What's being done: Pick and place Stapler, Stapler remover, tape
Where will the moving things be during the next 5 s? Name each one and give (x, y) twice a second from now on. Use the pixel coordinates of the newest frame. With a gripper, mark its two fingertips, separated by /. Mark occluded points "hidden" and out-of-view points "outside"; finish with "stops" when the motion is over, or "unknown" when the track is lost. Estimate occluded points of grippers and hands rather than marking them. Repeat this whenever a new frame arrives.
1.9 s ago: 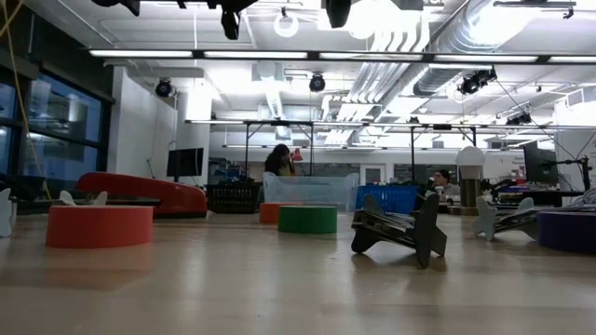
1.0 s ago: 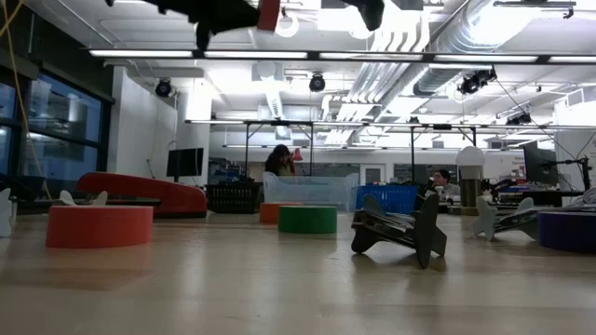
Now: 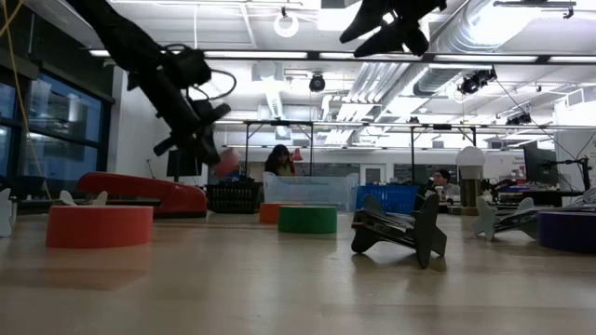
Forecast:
red tape roll: (225, 162) (233, 170) (233, 180) hidden hidden hidden hidden hidden hidden hidden hidden
robot's left gripper: (217, 166)/(219, 165) (221, 174)/(223, 173) (222, 183)/(224, 182) (216, 185)/(223, 184) (215, 186)/(225, 183) (226, 182)/(234, 179) (253, 145)/(257, 140) (212, 145)/(213, 139) (193, 137)/(196, 131) (169, 131)/(168, 127) (122, 164)/(121, 154)
robot's right gripper: (342, 42)/(354, 55) (348, 66)/(359, 76) (352, 74)/(363, 83) (353, 77)/(364, 86) (354, 79)/(364, 88) (357, 83)/(367, 92) (361, 87)/(371, 97) (371, 97)/(381, 106) (371, 96)/(381, 106) (388, 99)/(400, 112) (409, 31)/(413, 52)

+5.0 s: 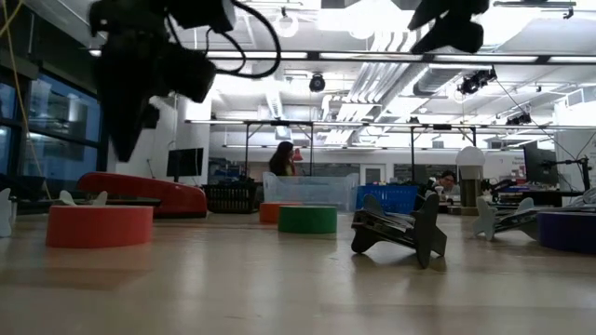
red tape roll: (100, 226) (100, 226) (100, 226) (97, 225) (124, 197) (160, 163) (194, 136) (221, 141) (231, 160) (232, 175) hidden
robot's left gripper: (122, 164)/(121, 154) (114, 178)/(114, 167) (101, 195)/(105, 185) (105, 221)/(108, 217) (95, 246)/(97, 246) (133, 211)/(134, 211) (204, 137)/(206, 137) (223, 148)/(225, 148) (224, 166)/(225, 166) (225, 180)/(226, 181) (231, 177)/(234, 179)
robot's right gripper: (409, 31)/(413, 52) outside/(419, 17) (437, 6)/(420, 33) outside/(422, 27) outside/(423, 26) outside/(420, 28) outside/(409, 27) (393, 21)/(392, 41) (372, 45)/(379, 59) (366, 56)/(376, 68) (365, 58)/(375, 70)

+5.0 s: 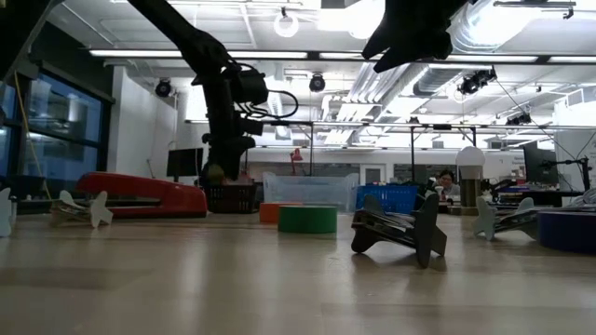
orange tape roll: (281, 212) (281, 212) (281, 212) (281, 212) (281, 212) (280, 212) (275, 212) (271, 212) (250, 191) (241, 167) (242, 148)
robot's left gripper: (231, 177)/(234, 179) (232, 178)/(236, 180) (240, 162)/(243, 159) (259, 152)/(254, 147) (279, 151)/(265, 146) (280, 193)/(267, 194) (277, 213)/(269, 216) (266, 215)/(265, 215) (245, 192)/(243, 192) (238, 161)/(238, 159) (244, 139)/(244, 137)
robot's right gripper: (365, 58)/(375, 70) (365, 58)/(376, 70) (365, 58)/(376, 70) (367, 58)/(376, 71) (372, 57)/(378, 73) (392, 57)/(399, 74) (406, 34)/(411, 54) (409, 36)/(413, 55) stops

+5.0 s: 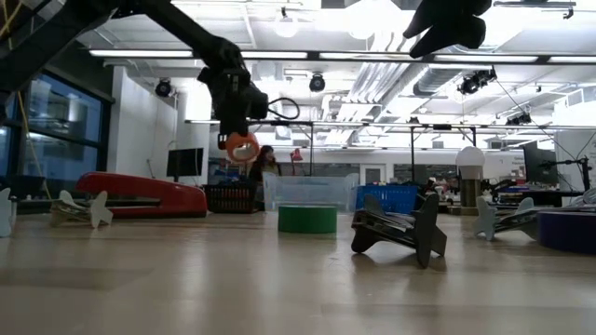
orange tape roll: (242, 148) (236, 160) (233, 171) (234, 177) hidden hidden hidden hidden hidden hidden hidden
robot's left gripper: (244, 139)/(244, 137) (237, 148)/(238, 146) (242, 161)/(242, 158) (235, 180)/(236, 178) (228, 191)/(229, 189) (224, 197)/(227, 194) (234, 182)/(239, 176) (236, 164)/(241, 158) (245, 142)/(251, 133) (261, 105)/(266, 94) (288, 82)/(290, 70)
robot's right gripper: (407, 39)/(412, 56) (404, 40)/(411, 56) (403, 39)/(410, 56) (403, 39)/(411, 56) (402, 40)/(410, 56) (402, 39)/(411, 56) (402, 39)/(411, 56) (403, 39)/(411, 56) (413, 46)/(419, 62) (444, 43)/(447, 60) (462, 33)/(462, 52)

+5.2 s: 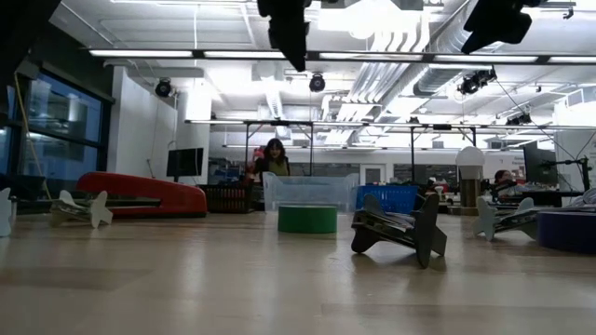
green tape roll: (307, 220) (307, 220) (307, 220) (307, 220) (307, 220) (307, 220) (292, 219) (269, 199) (261, 170) (252, 167) (243, 170)
robot's left gripper: (302, 71)/(302, 58) (289, 122)/(287, 113) (274, 180)/(260, 177) (310, 181)/(288, 179) (320, 203)/(297, 206) (302, 222)/(286, 224) (289, 223)/(286, 223) (257, 205)/(255, 204) (259, 170)/(258, 169) (246, 167)/(247, 167) (241, 169)/(243, 169)
robot's right gripper: (468, 32)/(465, 52) (476, 25)/(470, 45) (479, 25)/(474, 45) (479, 25)/(474, 45) (477, 26)/(472, 46) (477, 26)/(472, 46) (477, 27)/(473, 46) (477, 27)/(473, 47) (472, 27)/(470, 46) (465, 29)/(468, 48) (462, 31)/(466, 48)

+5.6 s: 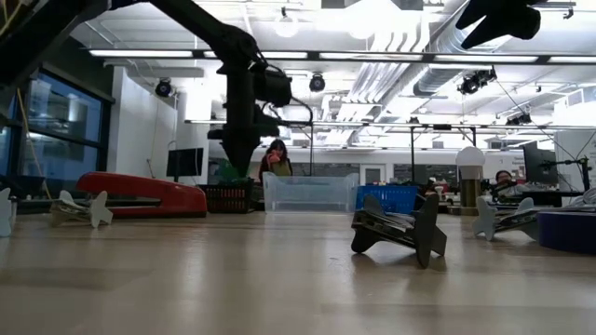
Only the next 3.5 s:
robot's left gripper: (238, 176)/(240, 176) (234, 190)/(235, 190) (229, 190)/(234, 191) (232, 183)/(238, 184) (239, 162)/(244, 161) (277, 142)/(282, 139) (280, 133)/(284, 130) (256, 69)/(260, 66)

